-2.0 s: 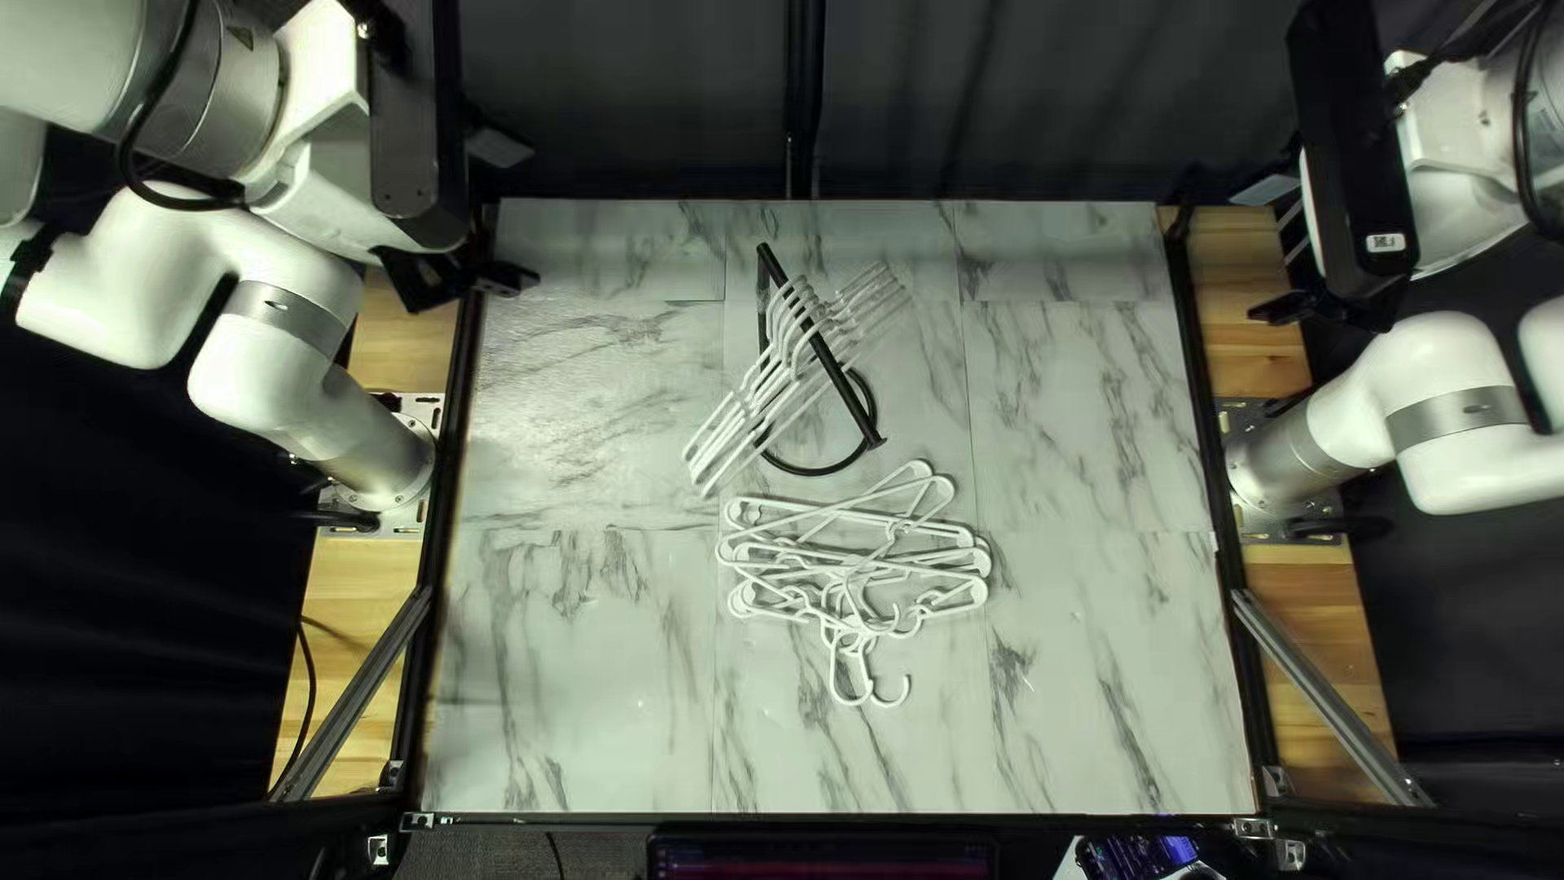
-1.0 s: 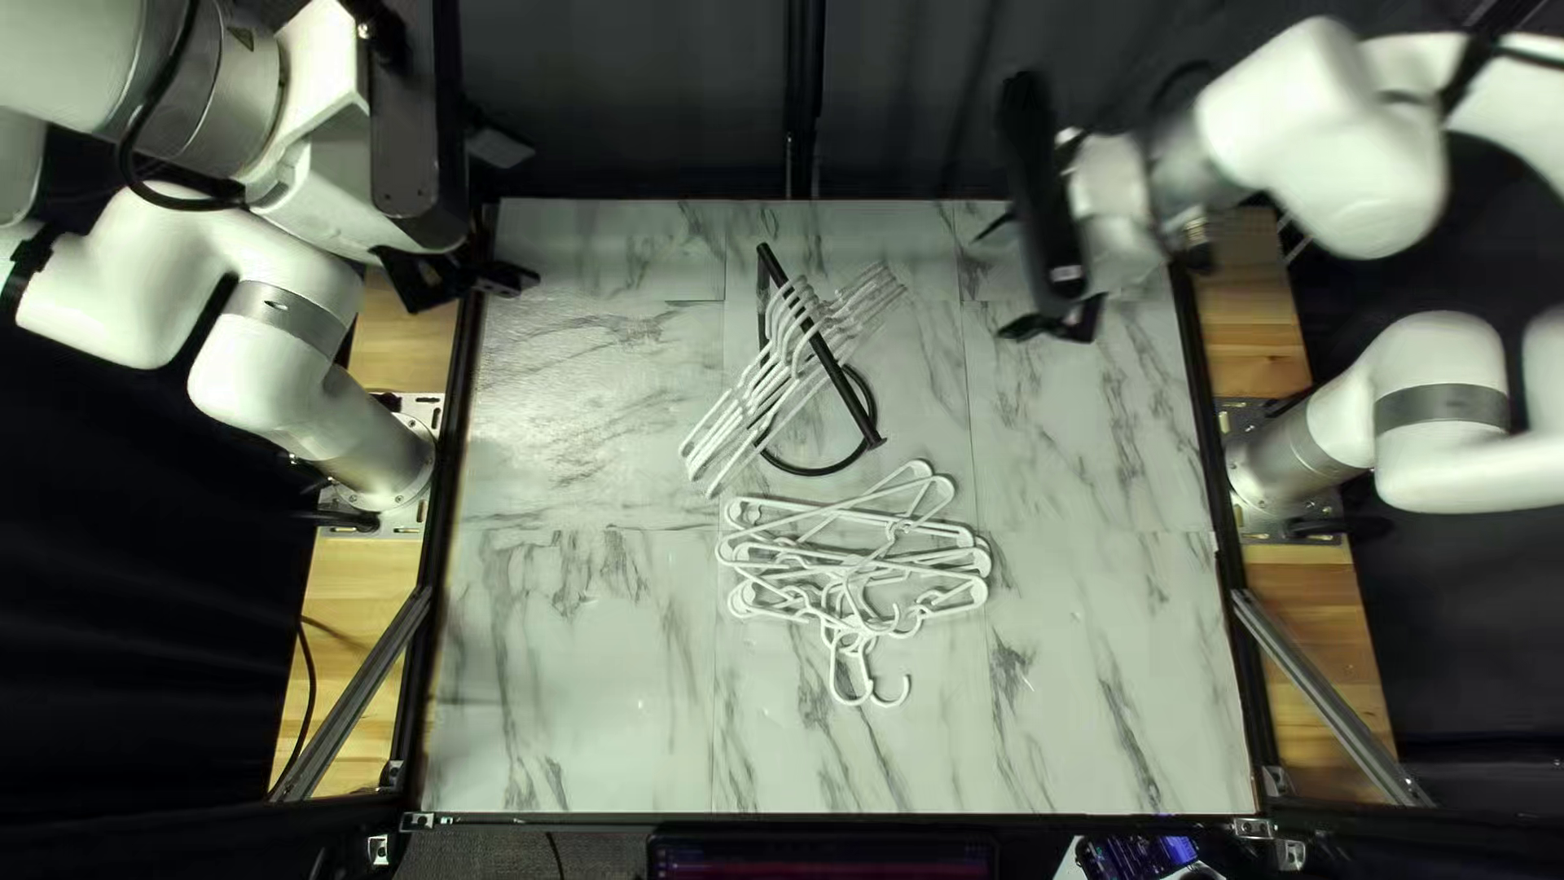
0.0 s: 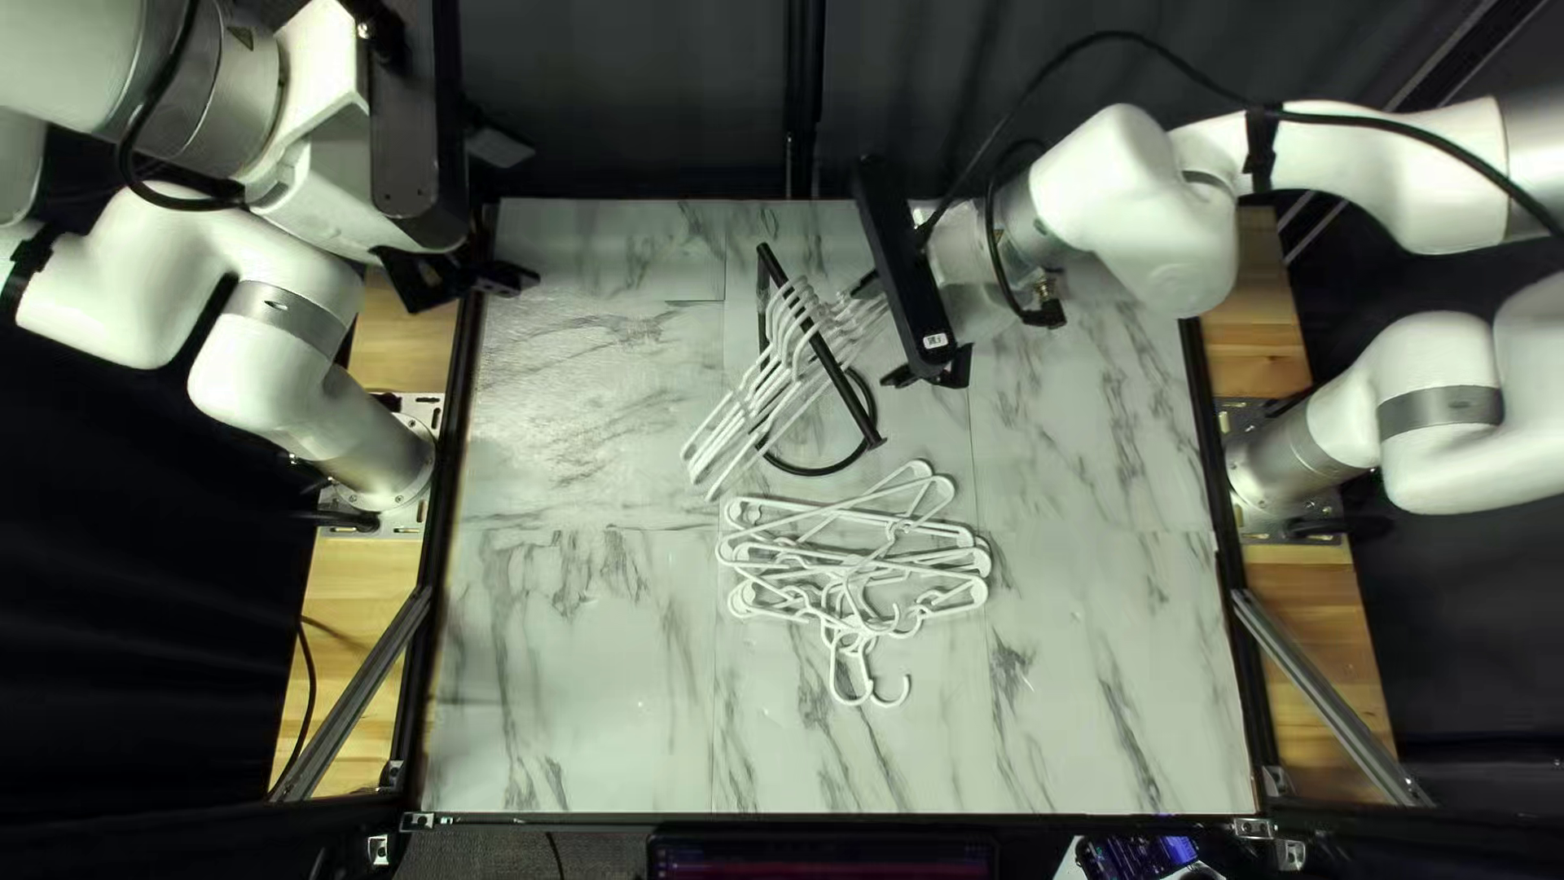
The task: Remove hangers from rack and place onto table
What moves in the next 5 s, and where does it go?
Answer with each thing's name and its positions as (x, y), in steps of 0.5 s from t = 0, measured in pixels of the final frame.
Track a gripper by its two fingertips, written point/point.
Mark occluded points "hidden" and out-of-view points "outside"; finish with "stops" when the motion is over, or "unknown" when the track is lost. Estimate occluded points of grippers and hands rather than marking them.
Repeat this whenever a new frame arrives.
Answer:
white plastic hanger: (804, 386) (802, 389) (800, 391) (798, 395) (792, 405) (795, 444) (806, 518) (825, 535) (828, 557) stops
robot's right gripper: (893, 380)/(865, 295) (902, 386)/(875, 301) (902, 395)/(874, 313) (889, 361)/(889, 361) (897, 357)/(897, 357) (912, 394)/(912, 394) (925, 480)/(925, 480) (952, 503)/(952, 503) (954, 537)/(954, 537) (951, 559)/(951, 559) (951, 558)/(951, 558)

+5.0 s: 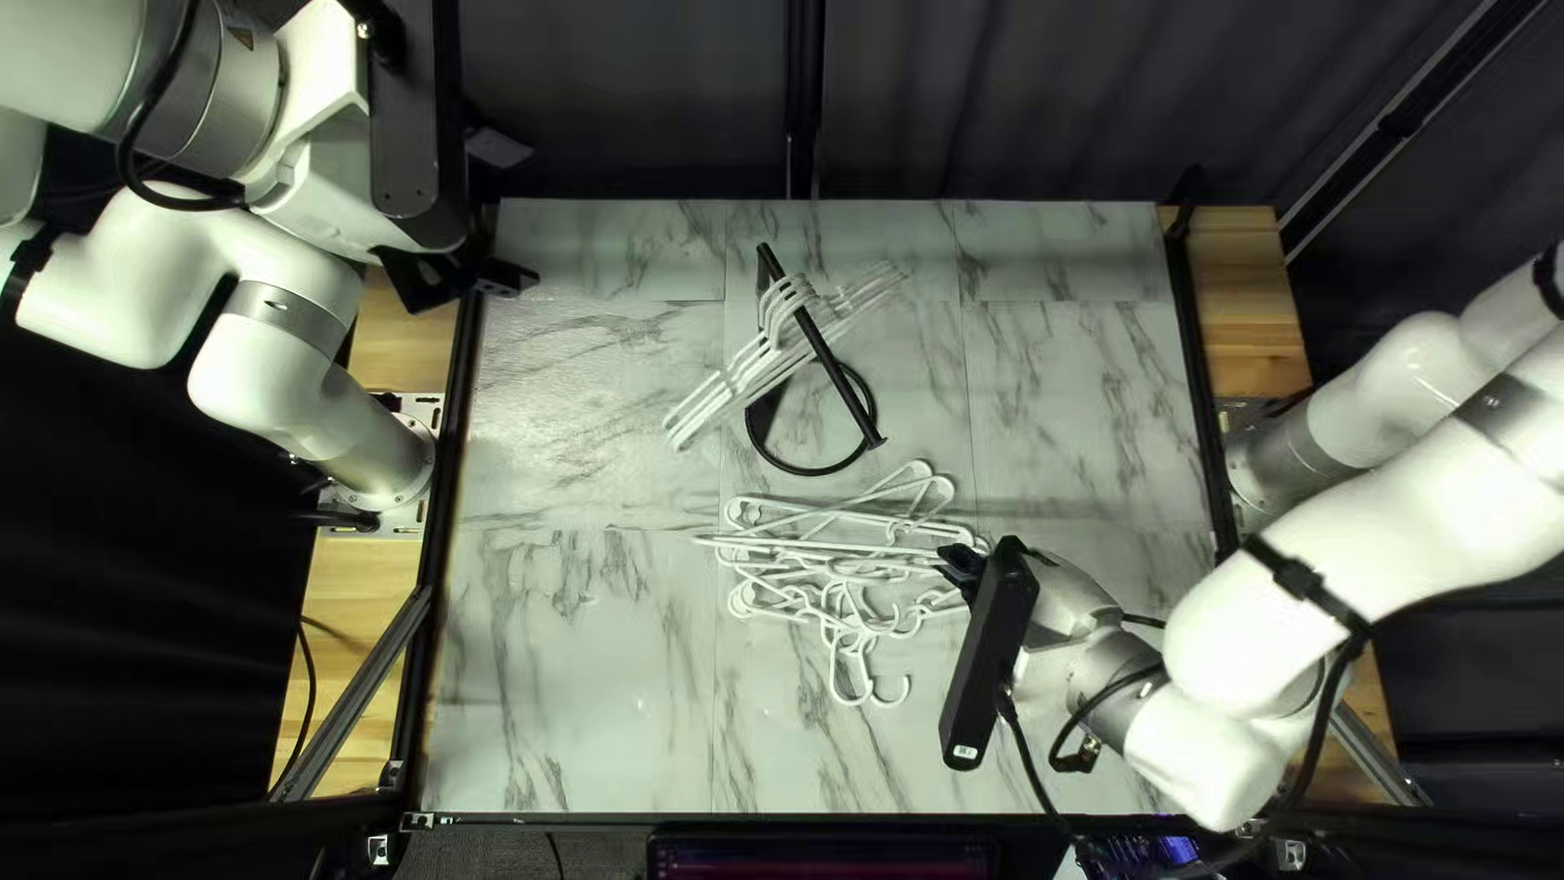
white plastic hanger: (828, 560) (828, 585) (828, 610) (829, 610) (830, 606) (830, 611) (827, 629) (824, 646) stops
robot's right gripper: (951, 559)/(951, 559) (938, 561)/(938, 561) (935, 581)/(935, 581) (947, 572)/(947, 572) (938, 572)/(938, 572) (940, 575)/(943, 556) (953, 599)/(960, 543) (981, 557)/(1002, 473) (1003, 528)/(1024, 436) (1077, 442)/(1072, 332) (1034, 396)/(1016, 284)

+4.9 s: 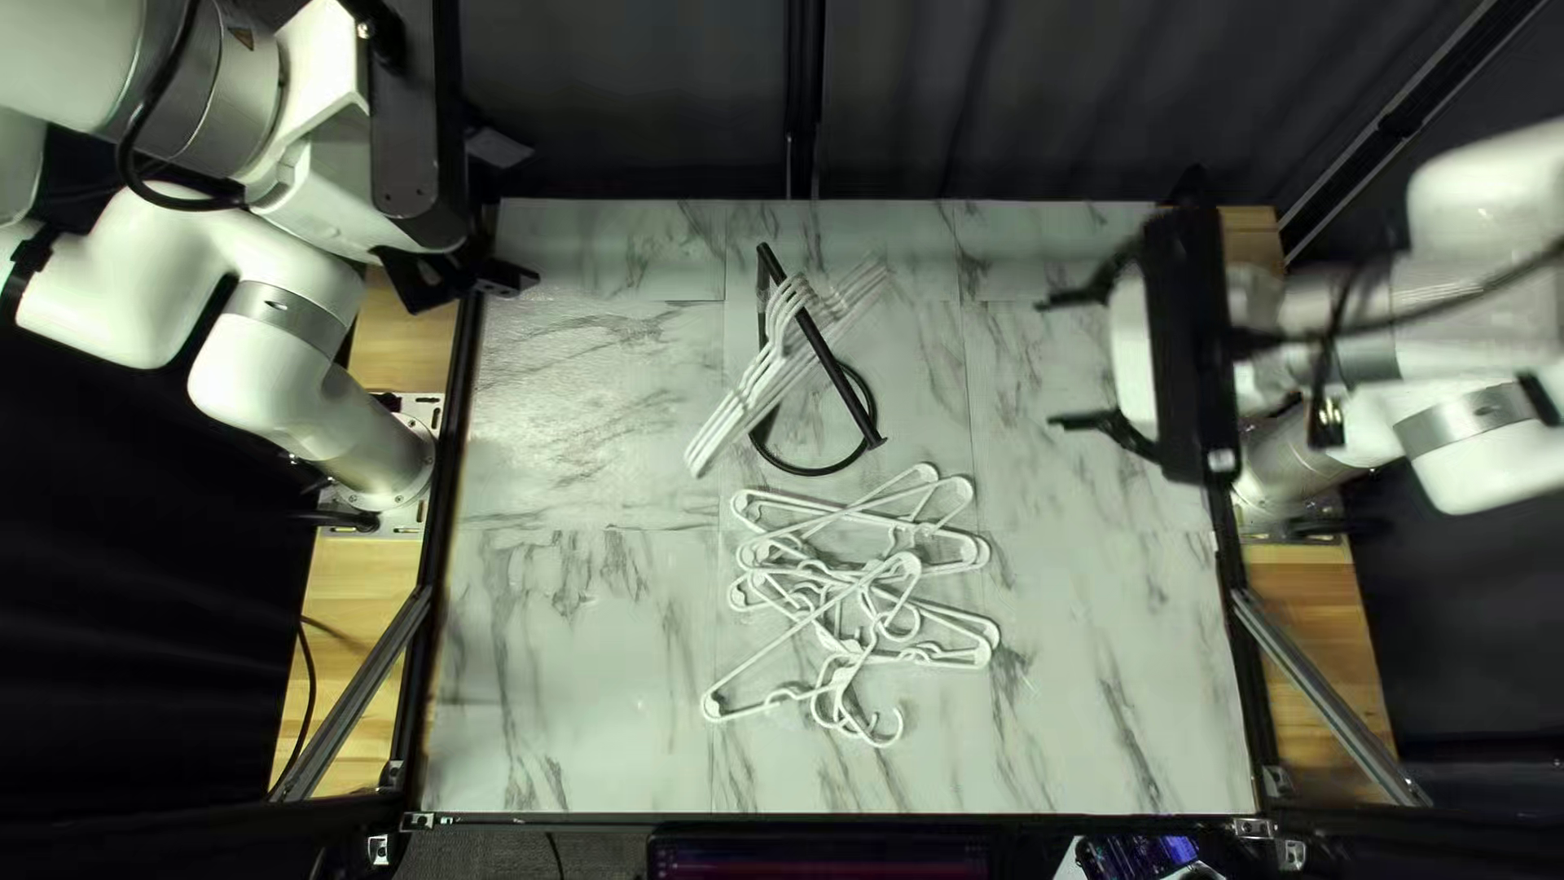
robot's left gripper: (509, 158)/(515, 281) (509, 158)/(515, 281) (509, 158)/(515, 281) (509, 158)/(515, 281) (509, 158)/(515, 281) (509, 158)/(515, 281) (509, 158)/(515, 281) (568, 336)/(596, 449) (611, 505)/(672, 597) (658, 493)/(703, 586) (694, 477)/(736, 568)
robot's right gripper: (1063, 422)/(1052, 311) (991, 330)/(951, 224) (1014, 302)/(975, 192) (1017, 281)/(989, 170) (1023, 274)/(1004, 157) stops

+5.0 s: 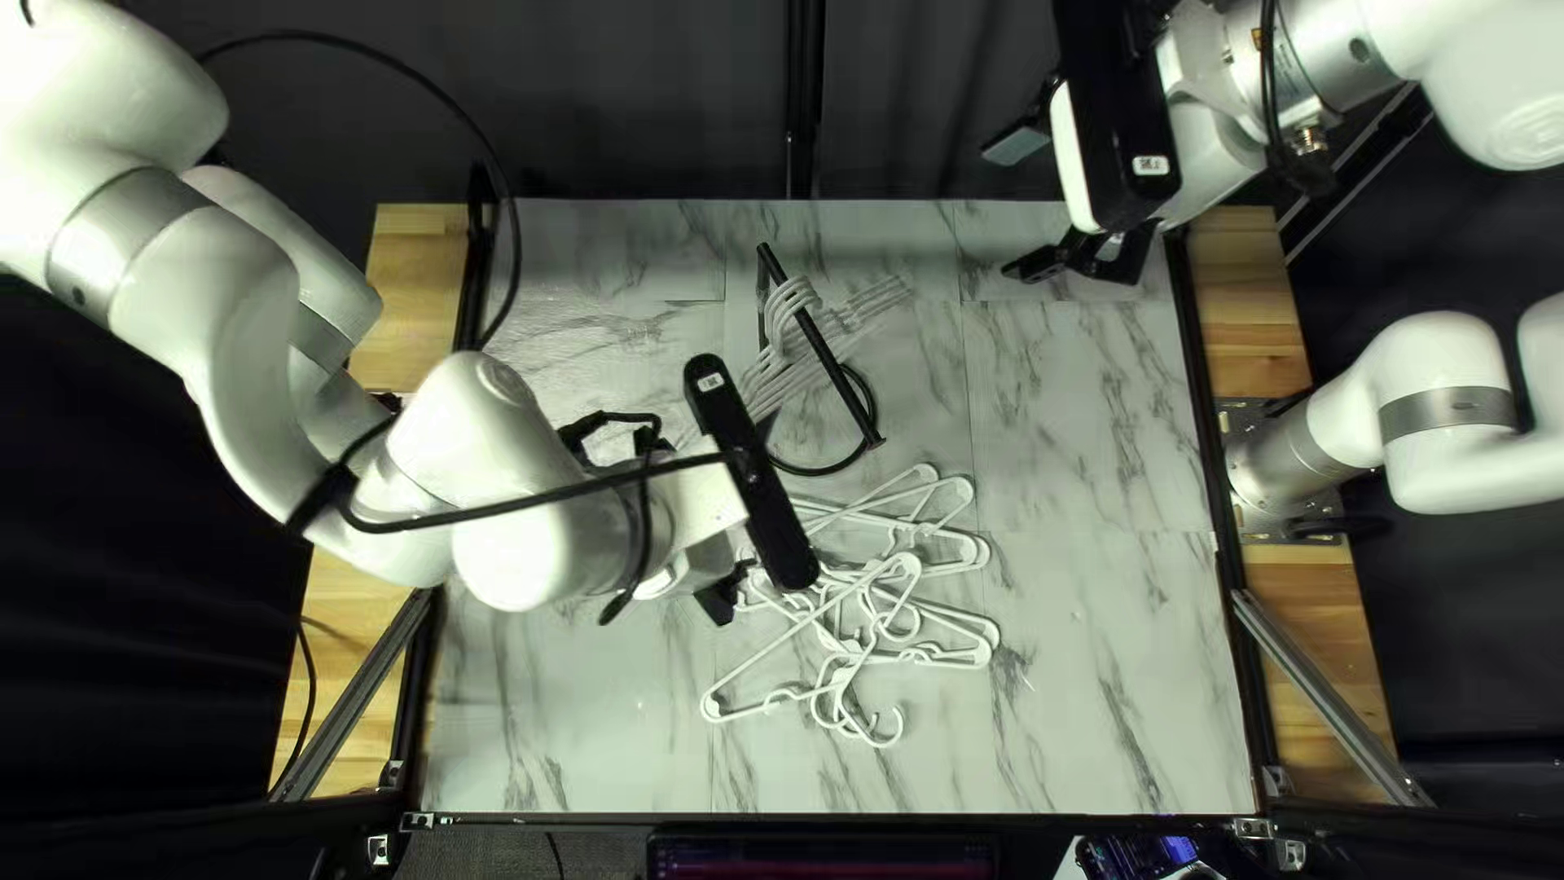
white plastic hanger: (792, 372) (793, 370) (795, 370) (798, 373) (792, 369) (793, 371) (798, 378) (806, 393) (828, 398) (835, 478) (843, 555)
robot's left gripper: (691, 478)/(732, 569) (698, 454)/(743, 540) (687, 435)/(730, 519) (691, 431)/(733, 514) (693, 430)/(735, 512) (692, 432)/(734, 515) (693, 432)/(733, 512) (716, 465)/(720, 472) (715, 463)/(718, 468) (709, 532)/(709, 532) (726, 615)/(726, 615)

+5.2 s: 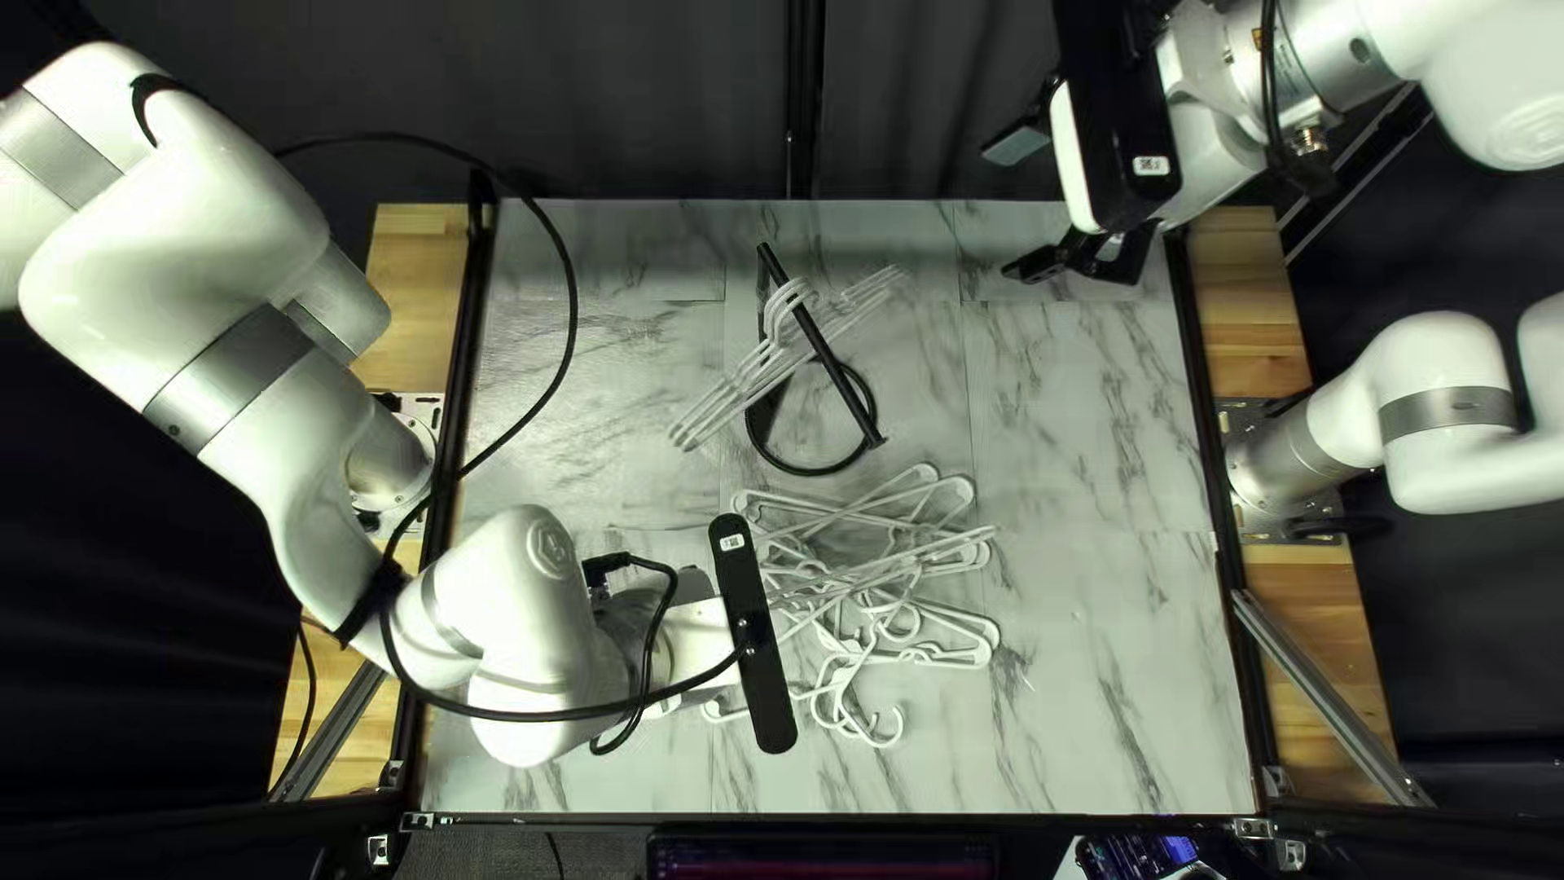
white plastic hanger: (824, 648) (824, 648) (824, 648) (824, 648) (824, 648) (825, 654) (826, 664) (829, 675) (833, 683) (839, 692) (841, 699)
white plastic hanger: (850, 582) (852, 582) (854, 582) (855, 582) (861, 573) (863, 576) (862, 583) (859, 594) (857, 602) (859, 616) (868, 633)
robot's left gripper: (728, 615)/(728, 615) (735, 608)/(735, 608) (735, 591)/(735, 591) (740, 616)/(740, 616) (753, 596)/(753, 596) (744, 577)/(753, 633) (728, 580)/(744, 657) (662, 549)/(685, 651) (630, 324)/(644, 441) (626, 312)/(641, 429) (606, 160)/(616, 271)

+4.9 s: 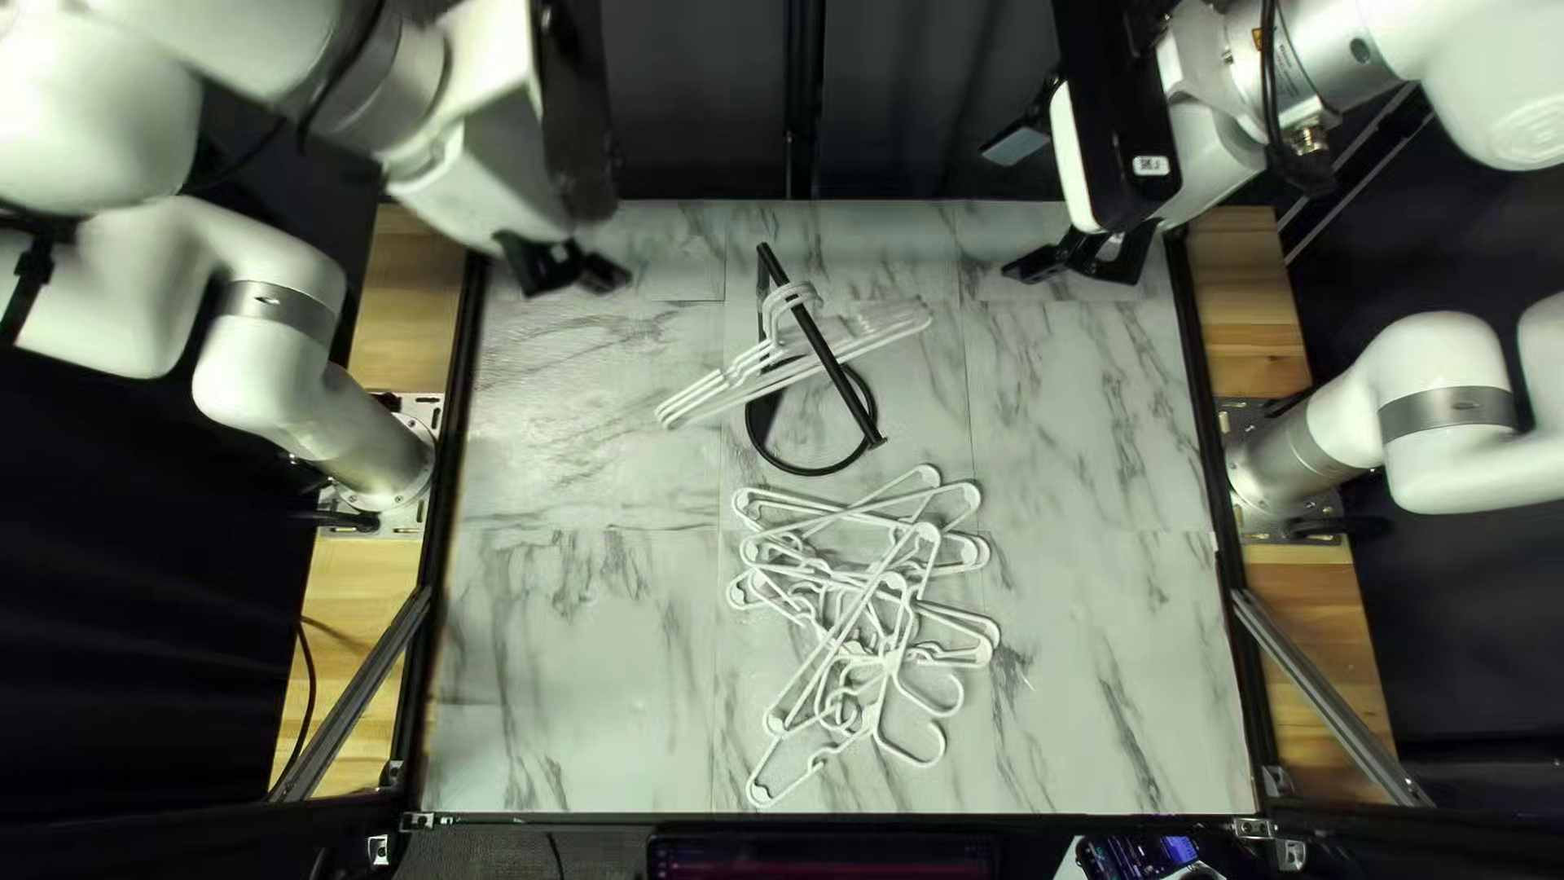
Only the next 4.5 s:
robot's left gripper: (595, 171)/(604, 284) (621, 122)/(649, 240) (619, 57)/(641, 181) stops
robot's right gripper: (1022, 274)/(1003, 158) (1022, 274)/(1003, 158) (1022, 274)/(1003, 158) (1022, 274)/(1003, 158) (1022, 274)/(1003, 158) (1022, 274)/(1003, 158) (993, 357)/(960, 259) (977, 388)/(940, 304) (982, 378)/(949, 292) (973, 371)/(959, 278)

